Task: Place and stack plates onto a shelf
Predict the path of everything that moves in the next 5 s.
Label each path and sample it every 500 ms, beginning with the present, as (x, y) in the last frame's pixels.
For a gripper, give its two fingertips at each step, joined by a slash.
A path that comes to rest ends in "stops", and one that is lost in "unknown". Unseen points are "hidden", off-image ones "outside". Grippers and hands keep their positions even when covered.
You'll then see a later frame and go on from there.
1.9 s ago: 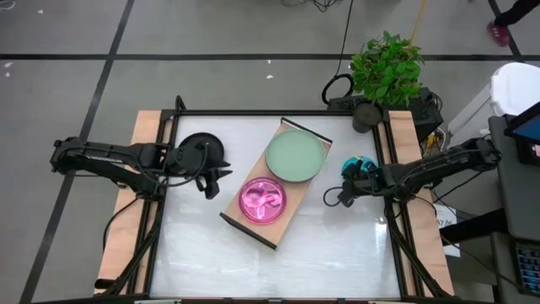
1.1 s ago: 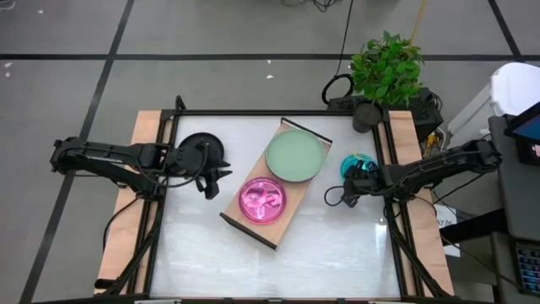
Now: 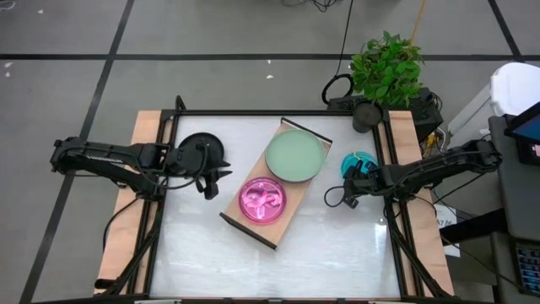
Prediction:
translucent blue plate: (359, 169) (357, 169) (357, 167) (358, 159) (356, 148) (347, 137) (328, 137) (306, 150) (291, 168) (275, 189) (262, 198)
robot's right gripper: (351, 183)/(351, 183) (349, 182)/(349, 182) (350, 177)/(350, 177) (351, 170)/(351, 170) (350, 162)/(350, 162) (340, 155)/(340, 154) (323, 157)/(323, 157) (303, 172)/(303, 172) (293, 191)/(293, 191) (282, 213)/(282, 213) (268, 221)/(268, 221)

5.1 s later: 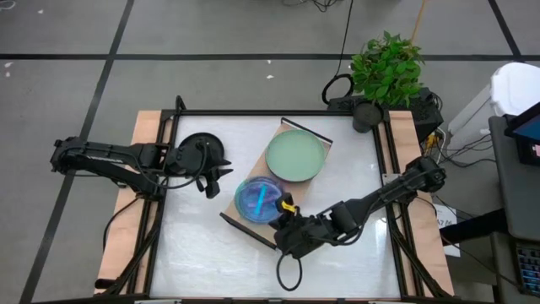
robot's left gripper: (231, 163)/(233, 170) (231, 163)/(233, 170) (231, 163)/(233, 170) (231, 163)/(233, 170) (230, 166)/(232, 172) (222, 165)/(224, 171) (209, 166)/(213, 170) (207, 168)/(211, 172) (210, 166)/(214, 171) (212, 169)/(214, 173) (211, 168)/(212, 168)
robot's right gripper: (269, 221)/(269, 221) (270, 218)/(270, 218) (271, 218)/(271, 218) (271, 221)/(270, 216) (281, 222)/(279, 216) (305, 232)/(304, 225) (310, 233)/(309, 226) (309, 230)/(308, 224) (307, 224)/(307, 218) stops

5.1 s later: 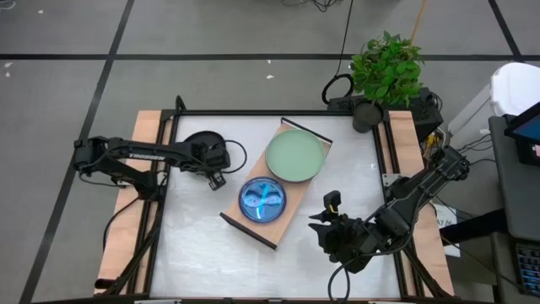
black plate: (203, 150) (212, 142) (220, 134) (232, 130) (249, 133) (280, 142) (292, 147) (295, 151) stops
robot's left gripper: (214, 167)/(214, 168) (216, 162)/(216, 162) (220, 153)/(220, 154) (226, 155)/(226, 156) (240, 160)/(239, 160) (263, 166)/(262, 167) (278, 170)/(278, 171) (280, 171)/(279, 173) (284, 167)/(283, 172) (286, 162)/(283, 176) (268, 171)/(266, 182)
robot's right gripper: (309, 223)/(308, 217) (312, 222)/(312, 216) (318, 222)/(317, 216) (319, 223)/(319, 217) (319, 219)/(319, 213) (321, 219)/(321, 213) (331, 225)/(331, 221) (333, 228)/(333, 225) (333, 228)/(333, 225) (333, 228)/(333, 225) (329, 220)/(329, 217)

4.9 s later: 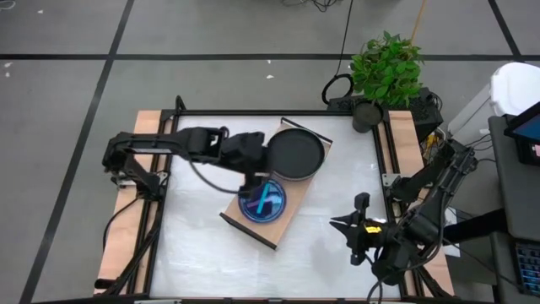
robot's left gripper: (274, 164)/(272, 177) (253, 182)/(252, 187) (232, 187)/(231, 192) (230, 192)/(230, 193) (227, 196)/(227, 197) (221, 192)/(221, 192) (220, 191)/(220, 191) (217, 191)/(217, 191) stops
robot's right gripper: (330, 221)/(331, 218) (324, 215)/(324, 212) (340, 201)/(340, 198) (343, 195)/(343, 194) (339, 199)/(339, 199) (336, 200)/(336, 200) (335, 199)/(335, 199) (334, 197)/(334, 197) (336, 189)/(336, 189) (336, 186)/(336, 186) (336, 182)/(336, 182)

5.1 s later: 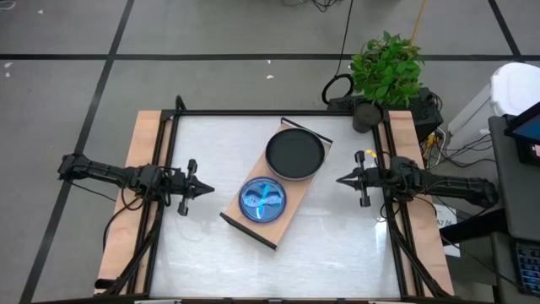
robot's left gripper: (214, 191)/(214, 191) (214, 191)/(214, 191) (215, 190)/(215, 190) (215, 189)/(215, 189) (214, 190)/(214, 190) (210, 188)/(210, 188) (211, 181)/(211, 181) stops

